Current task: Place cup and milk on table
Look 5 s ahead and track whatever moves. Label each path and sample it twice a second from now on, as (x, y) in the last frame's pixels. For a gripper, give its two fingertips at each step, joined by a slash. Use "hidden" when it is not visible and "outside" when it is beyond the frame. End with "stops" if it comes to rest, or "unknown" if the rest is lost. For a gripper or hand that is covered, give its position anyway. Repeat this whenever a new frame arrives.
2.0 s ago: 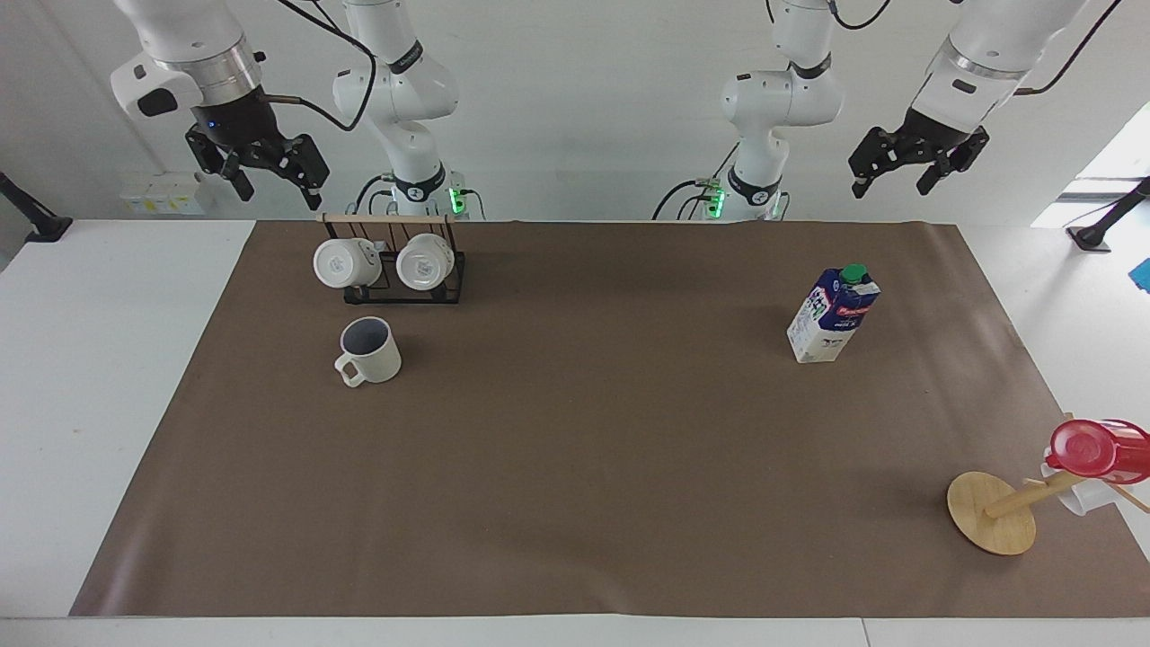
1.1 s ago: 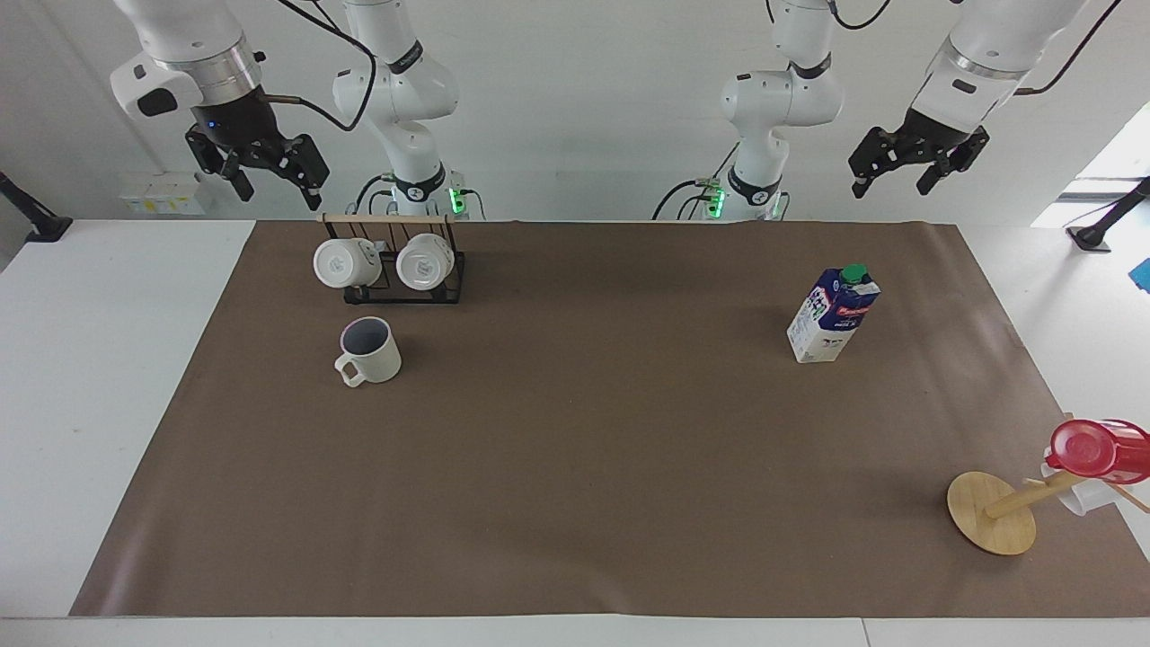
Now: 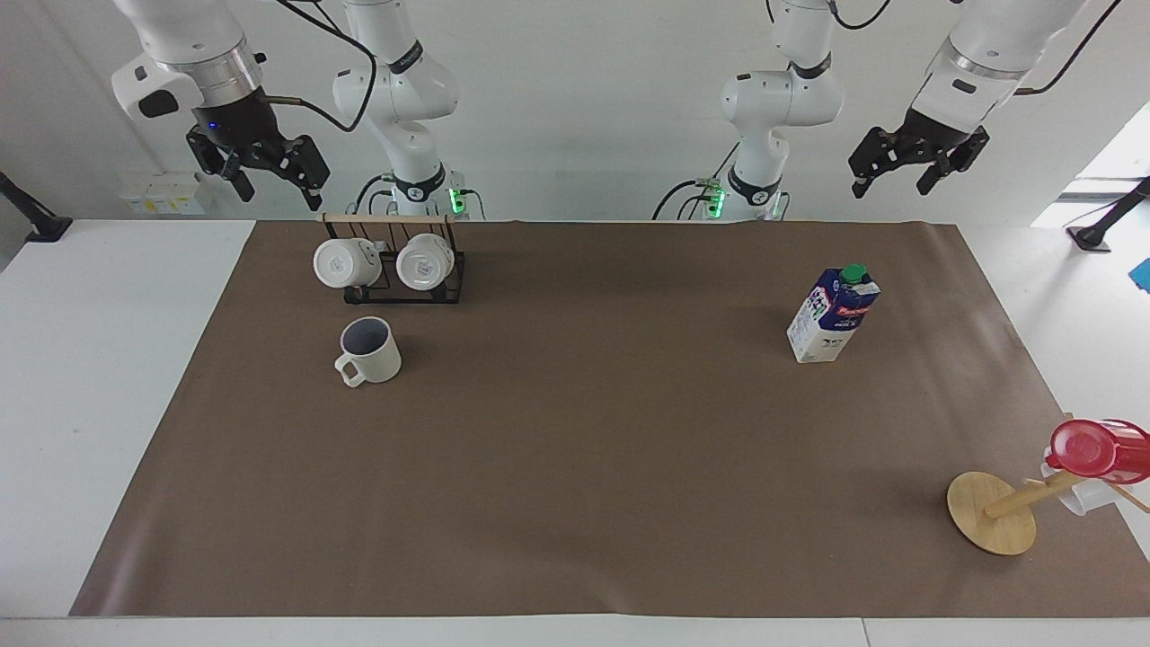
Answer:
robot's right gripper: (251, 197)/(314, 206) (251, 197)/(314, 206) (253, 198)/(315, 207) (253, 198)/(316, 207) (259, 213)/(321, 222) (296, 267)/(355, 273) (336, 324)/(389, 329) (353, 342)/(403, 346) (358, 355)/(406, 359) (362, 357)/(405, 361) (390, 362)/(393, 362)

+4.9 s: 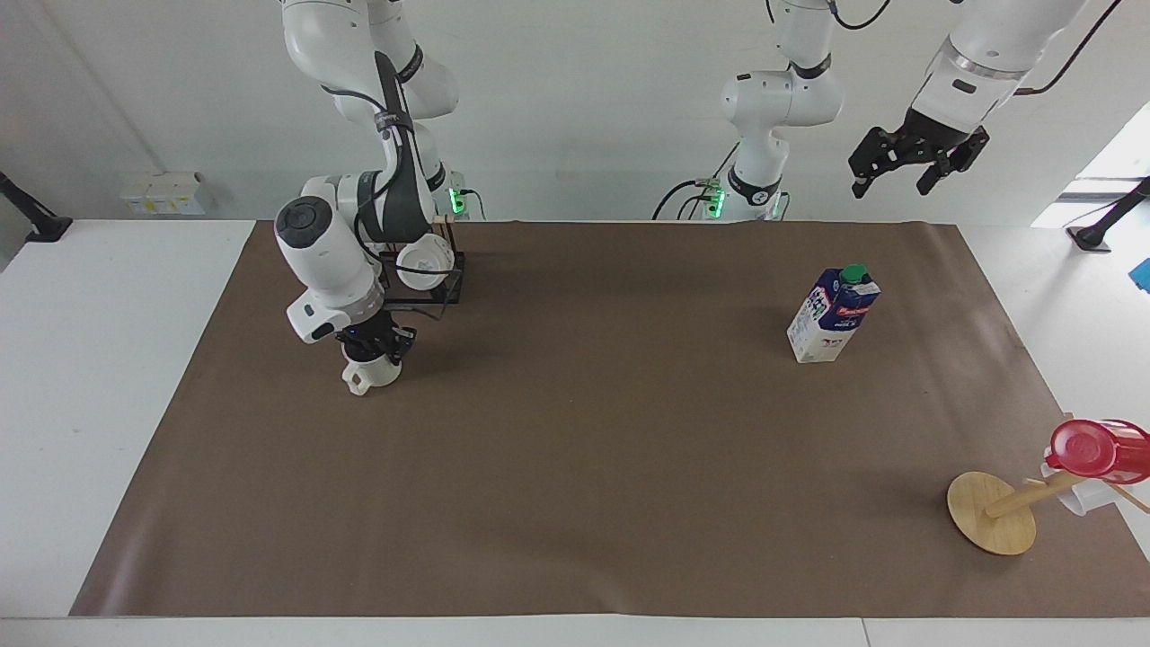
white mug with dark interior: (370, 358) (376, 369) (411, 367) (498, 341) (533, 330) (556, 322) stops
robot's left gripper: (861, 193)/(921, 189) (863, 193)/(922, 189) (866, 193)/(925, 188) (864, 193)/(923, 188) (854, 218)/(912, 215) (850, 249)/(904, 246) (843, 269)/(896, 266) (834, 284)/(885, 281) (824, 296)/(873, 293) (830, 299)/(860, 299) (839, 291)/(862, 291)
robot's right gripper: (385, 361)/(396, 362) (393, 365)/(396, 365) (453, 360)/(456, 361) (519, 340)/(521, 342) (559, 327)/(561, 328) (572, 330)/(574, 331) (579, 326)/(581, 327) (570, 325)/(583, 332) (545, 306)/(586, 327) (484, 281)/(531, 297) (380, 273)/(432, 285)

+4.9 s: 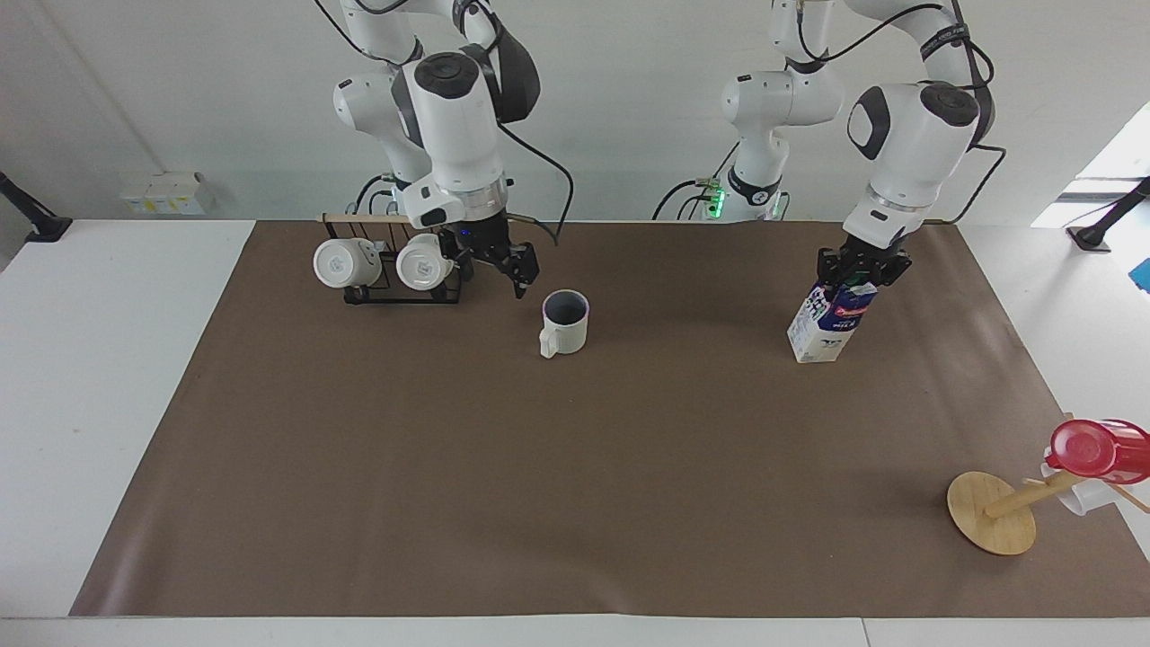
blue and white milk carton: (832, 315) (789, 309) (711, 297) (658, 300) (644, 310) (642, 311) stops
robot's left gripper: (839, 294)/(861, 294) (787, 288)/(811, 287) (711, 272)/(733, 271) (655, 280)/(676, 279) (640, 294)/(662, 293) (637, 294)/(658, 292) (633, 293)/(659, 291) (625, 287)/(674, 282) (669, 266)/(721, 256) (763, 260)/(822, 256) (829, 253)/(891, 252)
robot's right gripper: (404, 275)/(455, 288) (322, 269)/(376, 279) (268, 243)/(326, 251) (239, 205)/(305, 212) (246, 208)/(312, 214) (248, 206)/(313, 212) (249, 204)/(314, 210) (249, 204)/(314, 211) (249, 205)/(314, 211) (250, 205)/(314, 211) (238, 205)/(301, 212)

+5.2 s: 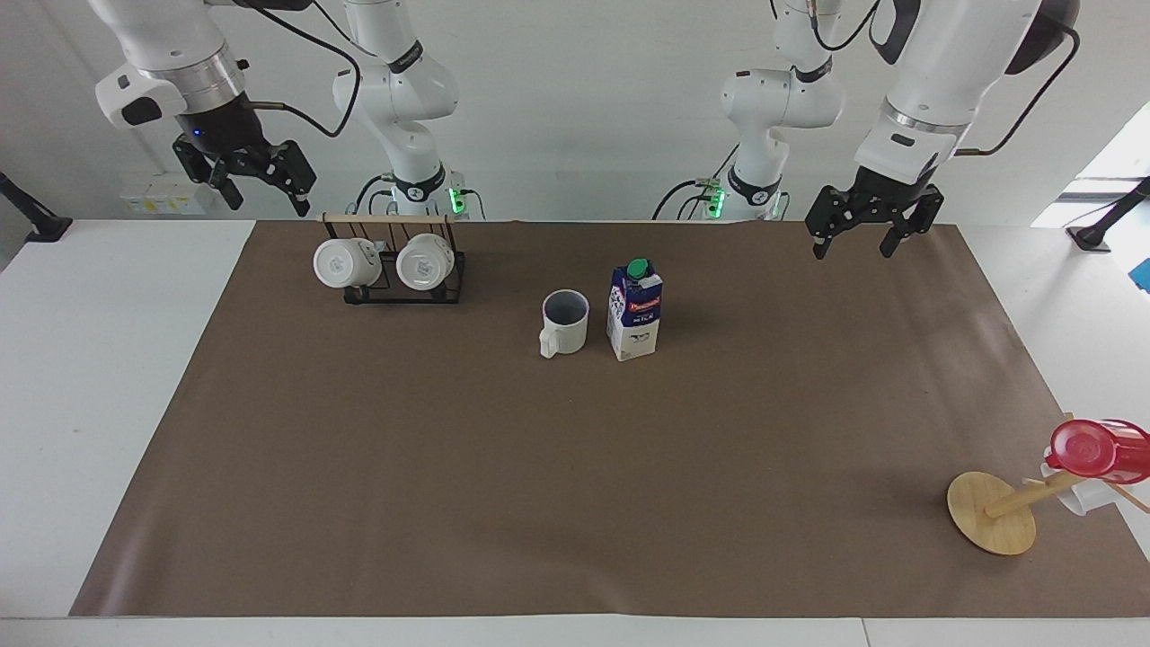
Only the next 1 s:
robot's left gripper: (846, 247)/(908, 245) (866, 236)/(928, 235) (874, 235)/(936, 233)

